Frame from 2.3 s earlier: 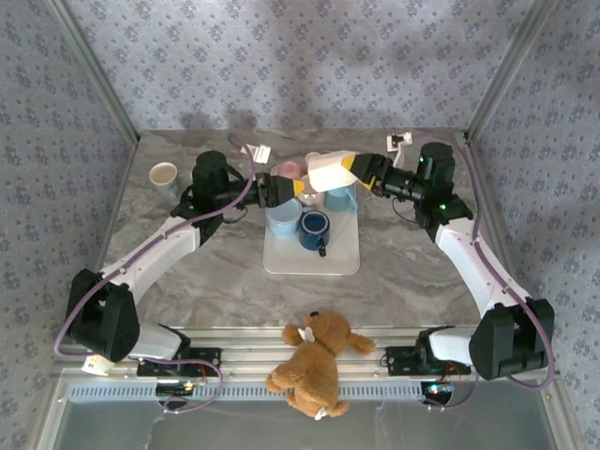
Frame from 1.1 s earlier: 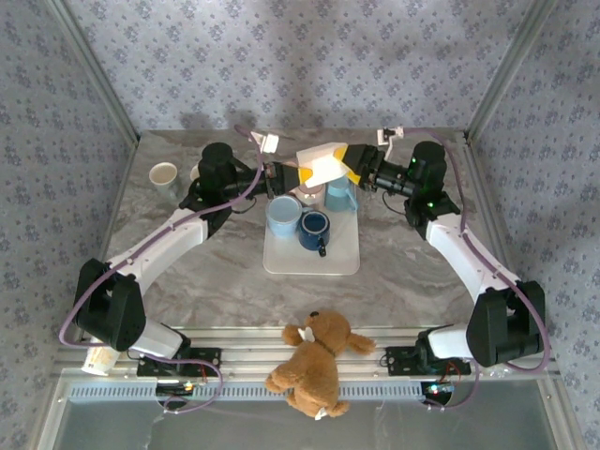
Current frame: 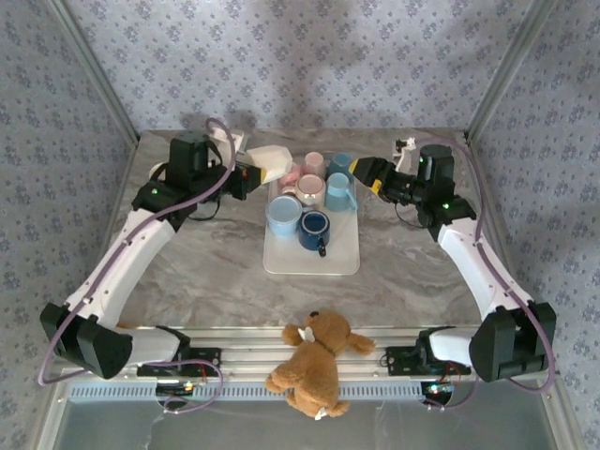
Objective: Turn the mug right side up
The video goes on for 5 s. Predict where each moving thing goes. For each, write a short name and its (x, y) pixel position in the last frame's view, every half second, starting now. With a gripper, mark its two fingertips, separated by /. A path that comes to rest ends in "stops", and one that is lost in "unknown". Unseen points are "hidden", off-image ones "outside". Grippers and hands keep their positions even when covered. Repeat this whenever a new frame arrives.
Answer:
white mug: (268, 163) (250, 164) (251, 160) (248, 174) (247, 183) (249, 185) stops
robot's left gripper: (263, 172)/(263, 172) (251, 166)/(251, 166) (258, 164)/(258, 164) (256, 181)/(256, 181) (254, 185)/(254, 186) (252, 187)/(256, 189) (251, 186)/(258, 190) (256, 188)/(264, 192) (252, 173)/(265, 179) (264, 186)/(276, 191) (266, 216)/(276, 219)
robot's right gripper: (351, 168)/(362, 178) (346, 179)/(357, 185) (347, 181)/(359, 187) (347, 183)/(359, 190) (348, 183)/(360, 190) (348, 184)/(361, 191) (348, 185)/(361, 192) (349, 187)/(364, 195) (355, 195)/(373, 201) (358, 206)/(380, 209) (330, 251)/(344, 249)

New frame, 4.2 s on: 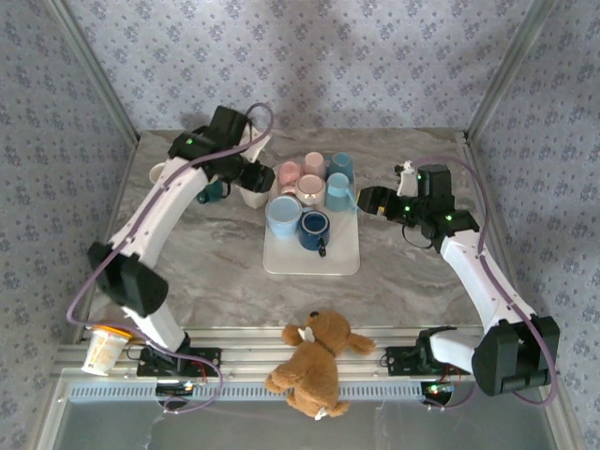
dark blue mug: (314, 232) (314, 232) (314, 232) (314, 232) (315, 232) (322, 231) (326, 219) (326, 198) (327, 178) (320, 174) (311, 173)
robot's left gripper: (254, 176)/(269, 182) (266, 198)/(277, 202) (265, 224)/(274, 226) (264, 231)/(273, 232) (263, 232)/(273, 233) (262, 230)/(271, 231) (264, 221)/(273, 219) (264, 205)/(274, 200) (275, 189)/(280, 186) (290, 180)/(294, 177) (295, 175)/(299, 173)
robot's right gripper: (358, 198)/(378, 204) (348, 218)/(369, 218) (324, 256)/(337, 254) (319, 254)/(331, 252) (319, 253)/(327, 251) (329, 253)/(332, 252) (336, 249)/(340, 249) (346, 230)/(349, 231) (330, 198)/(331, 199) (321, 192)/(322, 194) (312, 193)/(313, 194)

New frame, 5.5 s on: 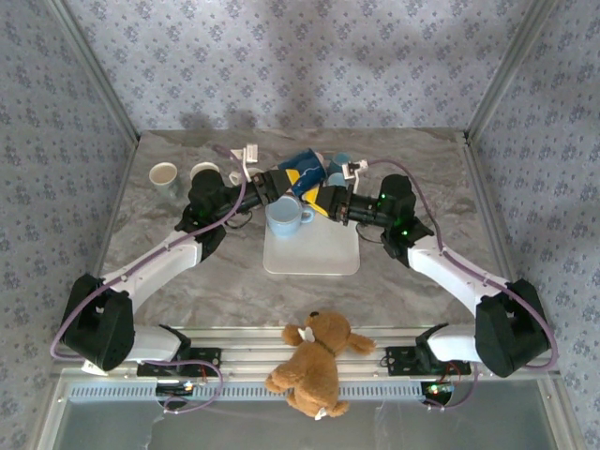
dark blue mug: (302, 172) (297, 174) (289, 180) (255, 188) (203, 200) (164, 215) (147, 223) stops
robot's left gripper: (295, 175)/(298, 174) (295, 174)/(295, 174) (289, 180)/(290, 180) (260, 189)/(261, 189) (216, 207)/(218, 208) (173, 212)/(174, 211) (159, 220)/(160, 220) (160, 218)/(161, 218) (157, 218)/(165, 216) (148, 201)/(163, 197) (221, 181)/(238, 183)
robot's right gripper: (306, 196)/(307, 198) (305, 189)/(308, 200) (331, 188)/(344, 198) (339, 201)/(359, 203) (336, 204)/(356, 206) (337, 204)/(357, 206) (337, 204)/(356, 206) (335, 204)/(353, 207) (337, 203)/(355, 206) (338, 201)/(357, 204) (341, 200)/(360, 203)

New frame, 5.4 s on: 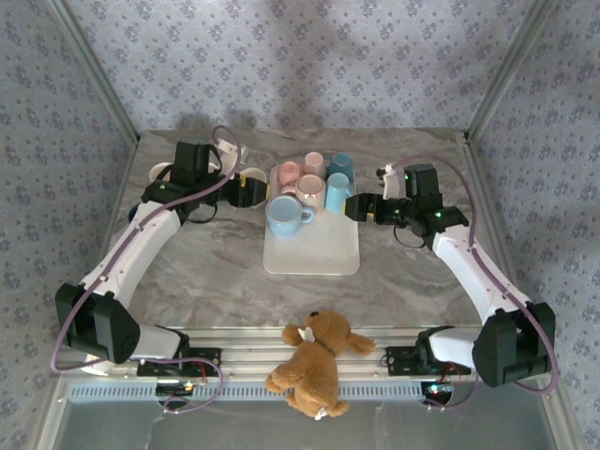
tall light blue mug: (339, 192) (339, 192) (339, 192) (339, 192) (339, 192) (342, 196) (344, 193) (345, 182) (341, 170) (335, 159) (330, 152)
robot's left gripper: (253, 184)/(268, 189) (284, 195)/(297, 199) (298, 203)/(310, 206) (300, 204)/(312, 206) (300, 204)/(312, 206) (301, 204)/(313, 207) (302, 203)/(314, 205) (301, 189)/(313, 195) (289, 184)/(302, 199) (286, 162)/(299, 179) (298, 152)/(309, 165)
robot's right gripper: (344, 206)/(363, 208) (350, 207)/(365, 203) (352, 208)/(362, 200) (351, 207)/(361, 198) (349, 204)/(356, 198) (353, 204)/(356, 201) (359, 204)/(362, 202) (357, 198)/(360, 197) (351, 187)/(353, 187) (344, 173)/(345, 174) (340, 166)/(340, 168)

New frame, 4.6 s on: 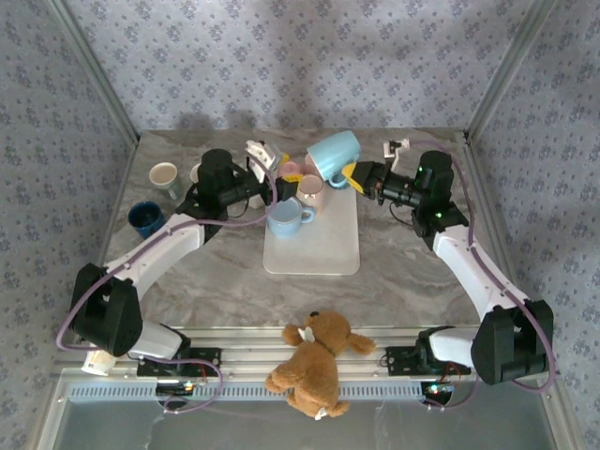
tall light blue mug: (334, 157) (329, 151) (324, 150) (324, 150) (327, 158) (316, 169) (285, 184) (250, 203) (226, 213) (210, 217) (193, 221)
robot's left gripper: (289, 159)/(302, 176) (298, 150)/(310, 163) (305, 145)/(311, 153) (305, 145)/(306, 146) (307, 152)/(308, 152) (295, 162)/(296, 162) (261, 179)/(262, 180) (222, 201)/(223, 201) (198, 219)/(200, 219) (177, 235)/(178, 235) (174, 230)/(175, 230)
robot's right gripper: (344, 170)/(344, 172) (339, 166)/(339, 168) (333, 165)/(333, 167) (334, 163)/(334, 167) (344, 159)/(347, 178) (356, 171)/(372, 183) (362, 182)/(386, 181) (352, 194)/(375, 190) (323, 208)/(341, 201) (316, 216)/(333, 208) (316, 217)/(333, 209)

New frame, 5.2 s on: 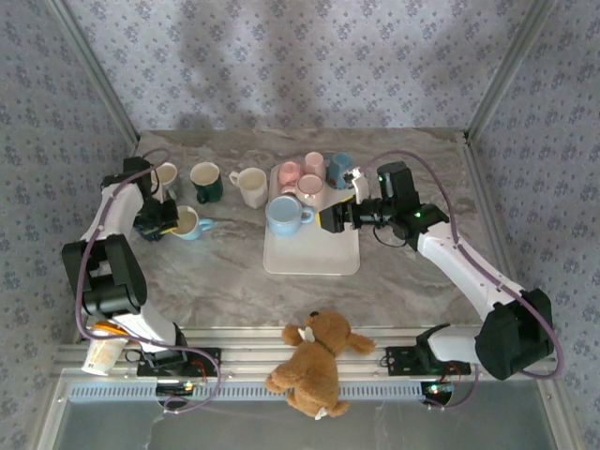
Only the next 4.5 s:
robot's left gripper: (171, 229)/(172, 228) (168, 223)/(172, 221) (161, 216)/(176, 210) (199, 180)/(225, 182) (241, 182)/(264, 192) (253, 189)/(275, 201) (254, 197)/(274, 211) stops
robot's right gripper: (316, 217)/(333, 209) (316, 217)/(333, 209) (320, 218)/(339, 211) (328, 208)/(348, 203) (335, 203)/(361, 204) (325, 190)/(351, 200) (307, 174)/(333, 188) (296, 178)/(327, 184) (295, 187)/(326, 189) (298, 187)/(323, 188)

